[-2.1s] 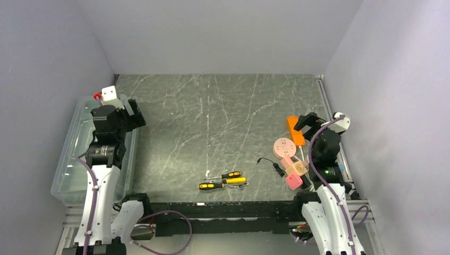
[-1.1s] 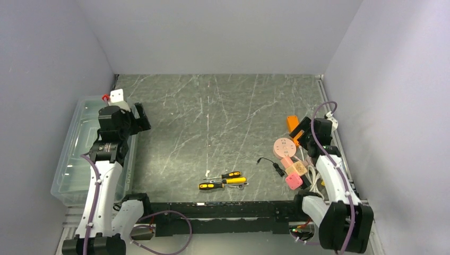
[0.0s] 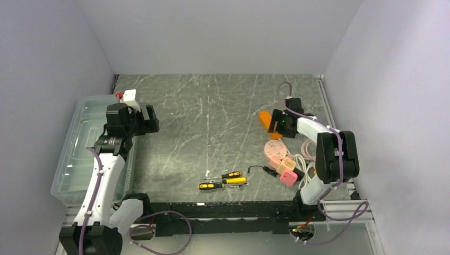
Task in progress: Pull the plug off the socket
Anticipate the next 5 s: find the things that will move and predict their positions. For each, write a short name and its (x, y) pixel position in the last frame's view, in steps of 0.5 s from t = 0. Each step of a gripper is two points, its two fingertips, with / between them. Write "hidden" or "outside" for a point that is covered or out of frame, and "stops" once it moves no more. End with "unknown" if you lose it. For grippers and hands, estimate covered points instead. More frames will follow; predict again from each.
orange power strip: (271, 125) (259, 126) (258, 127) (259, 127) (259, 127) (259, 127) (259, 127) (261, 126) (273, 119) (279, 102) (264, 90)
round pink socket: (275, 150) (267, 150) (266, 151) (266, 151) (266, 151) (266, 151) (266, 151) (266, 151) (265, 150) (266, 138) (261, 138)
bundled white cable: (304, 170) (300, 169) (301, 169) (301, 169) (301, 169) (300, 169) (299, 169) (299, 169) (299, 168) (295, 157) (283, 143)
coiled pink cable: (311, 149) (301, 144) (301, 144) hidden hidden hidden (301, 144) (301, 144) (299, 143) (296, 134) (290, 128)
yellow cube socket: (321, 170) (316, 163) (316, 163) (316, 163) (316, 163) hidden hidden hidden (314, 158) (310, 152) (300, 140)
black plug adapter: hidden hidden hidden hidden hidden hidden hidden hidden hidden (319, 157) (310, 146)
peach cube socket with pink plugs: (287, 168) (283, 167) (283, 167) (283, 167) (283, 167) (283, 167) (283, 167) (283, 167) (282, 168) (277, 166) (269, 162)
black charger with thin cord: (266, 170) (263, 172) (263, 172) (263, 172) (263, 172) (263, 172) (263, 172) (263, 172) (263, 172) (261, 173) (258, 174)
robot's right gripper: (269, 131)/(282, 135) (259, 132)/(276, 134) (265, 141)/(283, 145) (279, 151)/(296, 161) (271, 140)/(289, 146) (259, 129)/(278, 128) (252, 128)/(269, 126) (257, 134)/(272, 132) (270, 123)/(280, 123) (277, 108)/(288, 109) (270, 88)/(282, 87)

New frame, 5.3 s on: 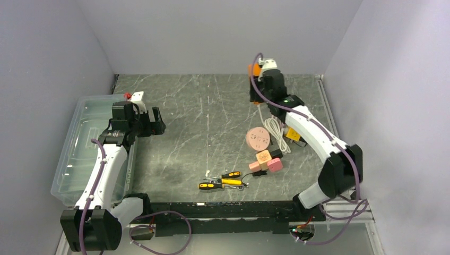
orange power strip: (255, 84) (215, 88) (188, 107) (183, 114) (183, 114) (181, 110) (178, 106) stops
round pink socket: (258, 138) (230, 136) (215, 140) (213, 141) (213, 141) (209, 139) (203, 136) (198, 134) stops
bundled white cable: (277, 135) (246, 129) (235, 132) (233, 132) (233, 132) (228, 134) (221, 135) stops
coiled pink cable: (286, 125) hidden hidden (231, 111) stops
yellow cube socket: (294, 134) (262, 125) (248, 122) (247, 122) (247, 122) hidden hidden (238, 130) stops
black plug adapter: (304, 139) hidden hidden (259, 121) hidden hidden hidden (248, 135) stops
robot's left gripper: (145, 128)/(165, 126) (146, 128)/(165, 126) (147, 128)/(166, 126) (154, 127)/(173, 127) (156, 107)/(175, 108) (159, 116)/(177, 116) (160, 116)/(178, 116) (160, 116)/(178, 116) (166, 113)/(183, 112) stops
robot's right gripper: (251, 92)/(262, 91) (213, 96)/(222, 93) (189, 102)/(207, 95) (236, 103)/(255, 100) (241, 136)/(256, 133) (237, 144)/(245, 142) (216, 150)/(223, 147) (224, 125)/(239, 121) (238, 120)/(252, 118) (235, 123)/(248, 120) (232, 128)/(245, 125)

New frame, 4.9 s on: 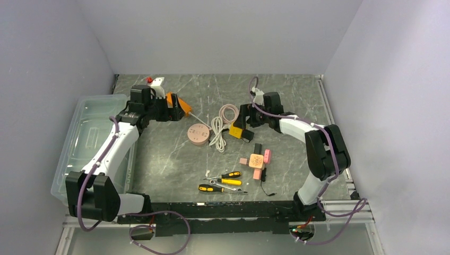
round pink socket: (198, 134) (189, 133) (179, 133) (179, 133) (179, 133) (179, 133) (179, 133) (180, 133) (183, 132) stops
bundled white cable: (217, 135) (206, 139) (195, 143) (195, 143) (195, 143) (195, 143) (195, 143) (195, 143) (197, 142) stops
coiled pink cable: (229, 113) (223, 121) (217, 128) (217, 128) (217, 128) (217, 128) (217, 128) (218, 128) (220, 128) stops
yellow cube socket: (236, 131) (225, 139) (213, 147) (214, 147) (214, 147) (214, 147) (214, 147) (215, 147) stops
black plug adapter: (248, 135) (232, 147) (217, 158) stops
robot's left gripper: (168, 113)/(185, 113) (169, 114)/(186, 114) (172, 116)/(189, 117) (182, 121)/(197, 122) (182, 121)/(198, 122) (184, 122)/(199, 123) (184, 122)/(200, 123) (189, 127)/(203, 127) (203, 143)/(213, 139) (207, 146)/(218, 142) (208, 151)/(218, 145)
robot's right gripper: (233, 125)/(246, 122) (221, 143)/(233, 138) (216, 142)/(232, 138) (219, 136)/(234, 136) (213, 136)/(226, 136) (214, 138)/(227, 138) (215, 139)/(226, 139) (215, 138)/(224, 138) (220, 138)/(228, 140) stops

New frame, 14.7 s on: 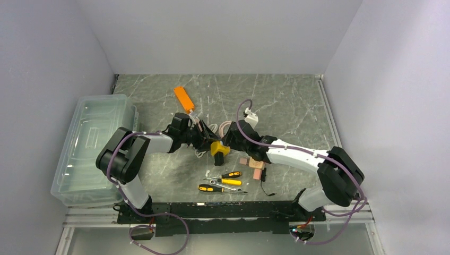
round pink socket: (192, 127) (192, 127) (192, 127) (192, 127) (192, 127) (192, 127) (192, 127) hidden hidden (185, 122) (182, 119)
bundled white cable: (205, 140) (205, 140) (205, 140) (205, 140) (205, 140) (205, 140) (205, 140) (200, 139) (197, 141) (196, 141) (189, 139)
coiled pink cable: (229, 130) (229, 130) (229, 130) (229, 130) (229, 130) (229, 130) (228, 132) (225, 134) (222, 140) (220, 140) (213, 132)
yellow cube socket: (220, 149) (220, 149) (221, 149) (221, 149) (221, 149) (221, 148) (219, 149) (212, 150) (207, 155) (205, 154) (201, 147)
light blue plug: (224, 143) (224, 143) (224, 143) (224, 143) hidden hidden hidden (297, 130) (296, 136) stops
black plug adapter: (219, 159) (219, 159) (219, 159) (219, 159) (219, 159) (219, 159) (217, 160) (207, 161) (202, 165) (200, 164) (198, 158)
robot's left gripper: (215, 147)/(221, 140) (215, 147)/(221, 140) (215, 147)/(221, 140) (215, 147)/(221, 140) (215, 147)/(221, 140) (215, 147)/(221, 140) (213, 147)/(220, 141) (207, 146)/(216, 143) (203, 149)/(212, 148) (201, 149)/(209, 146) (194, 144)/(202, 138)
robot's right gripper: (224, 139)/(232, 141) (224, 139)/(233, 141) (225, 138)/(233, 141) (225, 138)/(233, 140) (225, 138)/(233, 140) (227, 134)/(237, 136) (269, 114)/(278, 117) (296, 126)/(303, 131) (293, 133)/(300, 138) (293, 130)/(306, 140) (286, 118)/(301, 127)

